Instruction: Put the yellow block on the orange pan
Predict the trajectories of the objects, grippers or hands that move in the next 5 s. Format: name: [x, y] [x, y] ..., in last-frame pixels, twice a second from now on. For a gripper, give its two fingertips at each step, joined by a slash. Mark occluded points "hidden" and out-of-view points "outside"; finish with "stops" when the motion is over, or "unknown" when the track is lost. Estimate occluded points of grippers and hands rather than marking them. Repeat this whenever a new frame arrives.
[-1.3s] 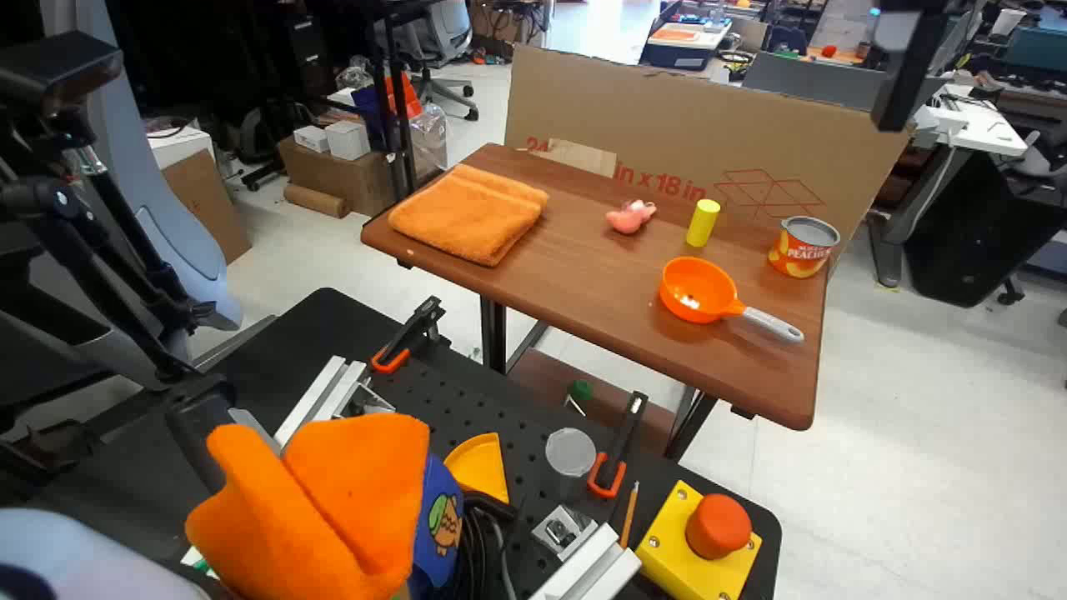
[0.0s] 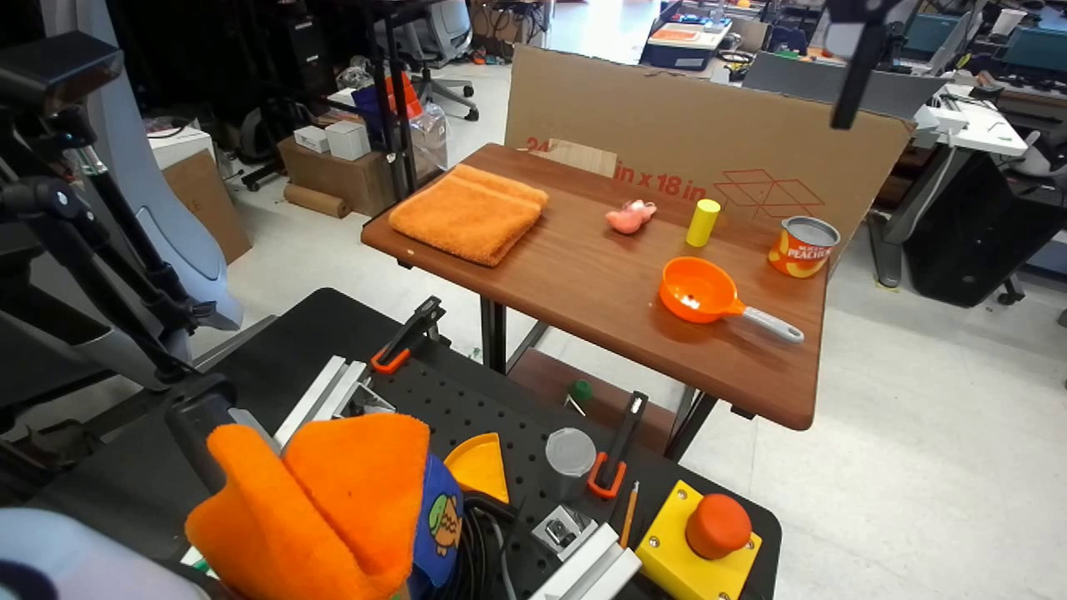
yellow cylindrical block: [702, 223] [702, 223] [702, 223] [702, 223] [702, 223] [702, 223] [702, 222] [692, 224] [680, 233] [683, 237] [694, 250]
gripper: outside/[866, 128] [828, 135]/[716, 99] [809, 127]/[737, 90] [808, 176]/[750, 142] [758, 222]/[708, 191] [726, 235]/[679, 207] [709, 233]/[684, 218] [704, 232]/[683, 220] [688, 246]/[659, 233] [697, 253]/[663, 238] [716, 242]/[684, 227]

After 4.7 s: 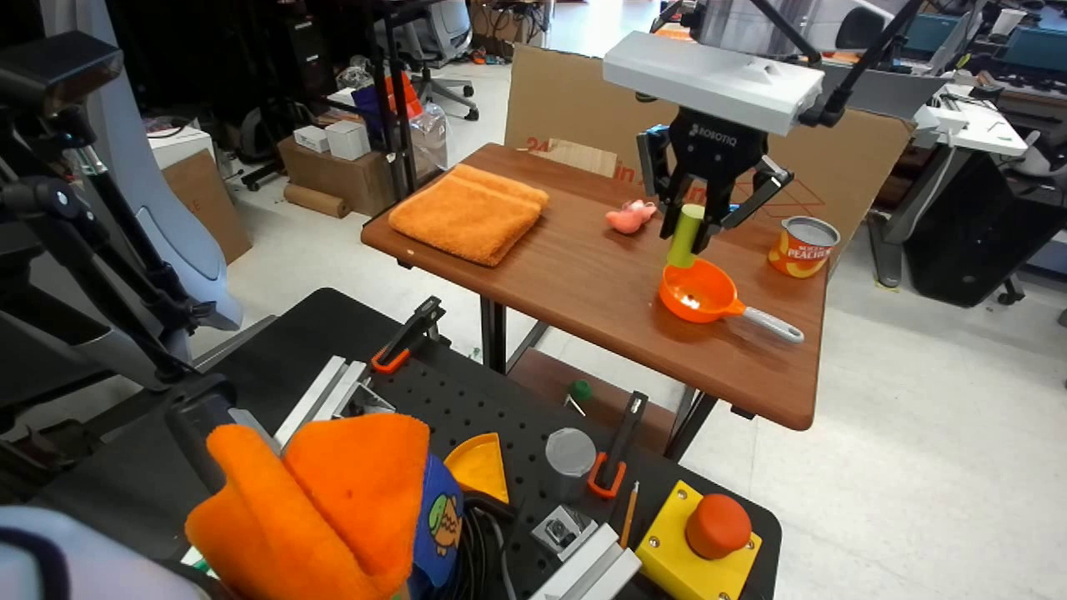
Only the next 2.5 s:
yellow cylindrical block: [685, 237] [698, 257] [710, 277] [714, 283] stops
gripper: [701, 250]/[667, 235] [723, 248]/[692, 233] [735, 286]/[706, 270] [724, 294]/[695, 280] [751, 306]/[702, 288] [764, 292]/[679, 272]

